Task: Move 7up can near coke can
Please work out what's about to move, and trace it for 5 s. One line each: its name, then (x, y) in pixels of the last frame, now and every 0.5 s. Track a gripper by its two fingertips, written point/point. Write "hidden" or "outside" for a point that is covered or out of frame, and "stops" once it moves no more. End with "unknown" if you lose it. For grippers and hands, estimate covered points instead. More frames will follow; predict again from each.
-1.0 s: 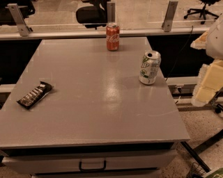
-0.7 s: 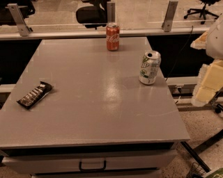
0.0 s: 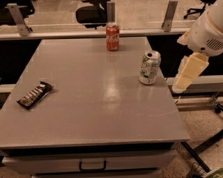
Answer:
7up can: (150, 68) (150, 68) (150, 68) (150, 68) (148, 67) (143, 61) (136, 50) (130, 42) (127, 38) (125, 40) (124, 41)
robot gripper with yellow fingers: (177, 90)/(178, 41) (160, 81)/(168, 39) (154, 78)/(164, 39) (151, 77)/(160, 46) (146, 71)/(151, 52) (141, 62)/(144, 50) (134, 51)/(137, 40) (128, 42)/(131, 33) (123, 38)/(128, 29) (121, 40)/(125, 31) (119, 41)/(124, 31)

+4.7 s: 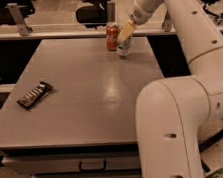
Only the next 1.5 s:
robot gripper with yellow fingers: (120, 40)/(124, 32) (118, 42)/(124, 30) (116, 43)/(123, 29) (115, 44)/(123, 27)

